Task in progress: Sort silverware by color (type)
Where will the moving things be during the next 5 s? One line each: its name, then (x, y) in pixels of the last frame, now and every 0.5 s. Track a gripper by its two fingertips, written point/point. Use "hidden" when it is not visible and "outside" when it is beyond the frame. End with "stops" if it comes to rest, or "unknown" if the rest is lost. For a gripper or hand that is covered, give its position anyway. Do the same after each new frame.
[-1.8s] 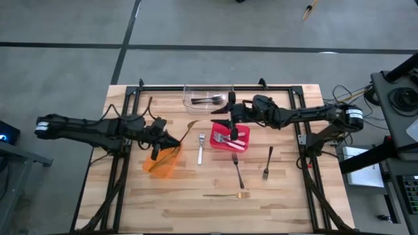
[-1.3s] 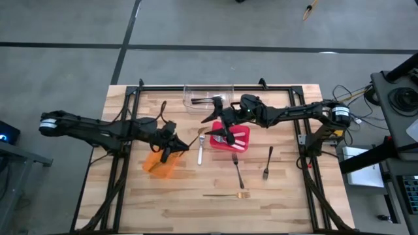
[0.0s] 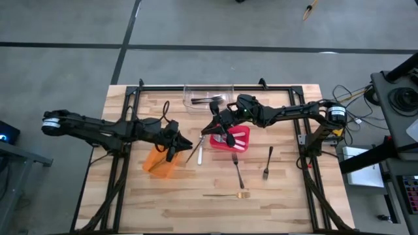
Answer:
gold fork: (196, 148) (198, 133) (199, 118) (201, 110) (201, 110) (201, 110) (202, 110) (203, 110) (194, 120) (179, 138) (167, 152)
robot's left gripper: (193, 145)/(192, 147) (189, 130)/(189, 134) (193, 112)/(195, 117) (205, 106)/(208, 111) (203, 102)/(209, 109) (206, 104)/(209, 108) (207, 105)/(207, 105) (206, 107)/(206, 107) (196, 110)/(196, 110) (180, 130)/(180, 130) (168, 154)/(168, 154)
robot's right gripper: (202, 132)/(202, 132) (204, 119)/(204, 119) (207, 99)/(207, 99) (207, 100)/(207, 100) (207, 100)/(207, 100) (207, 100)/(207, 99) (207, 101)/(208, 99) (209, 103)/(211, 97) (216, 104)/(219, 97) (219, 105)/(222, 98) (219, 105)/(222, 98)

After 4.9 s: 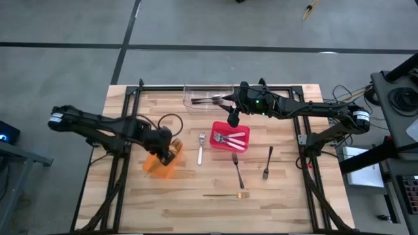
robot's left gripper: (168, 154)/(168, 154) (172, 146)/(172, 146) (174, 144)/(174, 144) (174, 147)/(174, 147) (173, 147)/(174, 148) (175, 146)/(176, 147) (183, 152)/(183, 152) (177, 146)/(177, 147) stops

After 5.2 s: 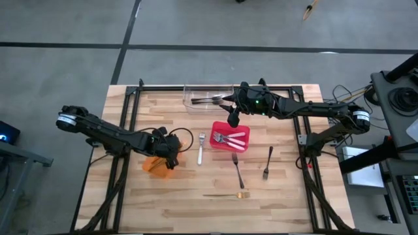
gold fork: (167, 156) (167, 156) (167, 156) (167, 156) (168, 157) (177, 158) (187, 161) (192, 165) (197, 169) (198, 169) (182, 144)
robot's left gripper: (175, 144)/(177, 150) (175, 146)/(176, 148) (176, 147)/(176, 147) (175, 146)/(175, 146) (175, 151)/(175, 151) (179, 155)/(179, 155) (191, 164)/(191, 164) (196, 166)/(196, 166) (197, 166)/(197, 166) (192, 160)/(192, 162) (165, 113)/(166, 115)
robot's right gripper: (220, 105)/(222, 99) (220, 105)/(222, 99) (220, 105)/(222, 99) (220, 105)/(222, 99) (209, 125)/(208, 118) (194, 145)/(190, 138) (198, 160)/(193, 154) (201, 169)/(195, 163) (197, 165)/(197, 164) (197, 163)/(197, 163) (184, 126)/(184, 126)

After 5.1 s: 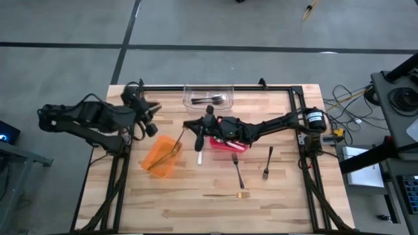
gold fork: (179, 138) (168, 139) (165, 145) (166, 146) (169, 146) (171, 146) (172, 147) stops
robot's left gripper: (161, 104)/(162, 106) (157, 102)/(158, 104) (156, 102)/(157, 104) (157, 103)/(158, 104) (157, 103)/(158, 104) (157, 103)/(158, 104) (157, 103)/(158, 104) (163, 116)/(164, 118) (171, 143)/(172, 145) (172, 149)/(173, 150) (173, 142)/(175, 147)
robot's right gripper: (184, 122)/(184, 122) (174, 122)/(174, 122) (173, 128)/(173, 127) (174, 129)/(174, 128) (173, 131)/(176, 128) (173, 133)/(178, 128) (173, 131)/(179, 125) (183, 128)/(188, 119) (205, 128)/(208, 118) (213, 123)/(216, 113) (219, 122)/(223, 112)

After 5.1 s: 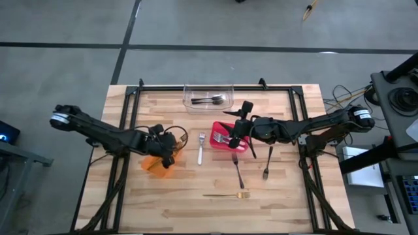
gold fork: (175, 145) (175, 145) (175, 145) (175, 145) (174, 146) (174, 146) (174, 146) (172, 148) (169, 150) (167, 152) (167, 153)
robot's left gripper: (173, 142)/(175, 147) (173, 142)/(175, 147) (174, 141)/(176, 146) (173, 142)/(175, 147) (174, 143)/(175, 146) (174, 144)/(174, 144) (174, 143)/(174, 143) (172, 142)/(172, 142) (167, 148)/(167, 148) (165, 151)/(165, 151) (165, 152)/(165, 152)

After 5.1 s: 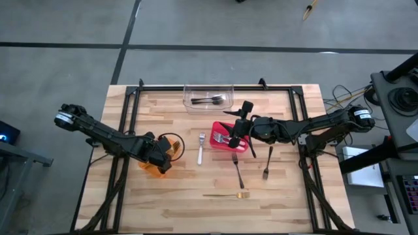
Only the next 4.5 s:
robot's left gripper: (164, 152)/(164, 152) (165, 152)/(165, 152) (164, 152)/(164, 153) (164, 152)/(165, 153) (172, 145)/(172, 146) (181, 123)/(181, 123) (185, 118)/(185, 118) stops
robot's right gripper: (220, 122)/(223, 112) (220, 122)/(223, 112) (220, 122)/(223, 112) (220, 122)/(223, 112) (219, 122)/(224, 113) (215, 144)/(218, 137) (222, 152)/(228, 146) (231, 172)/(238, 167) (233, 174)/(240, 169) (235, 173)/(238, 170)

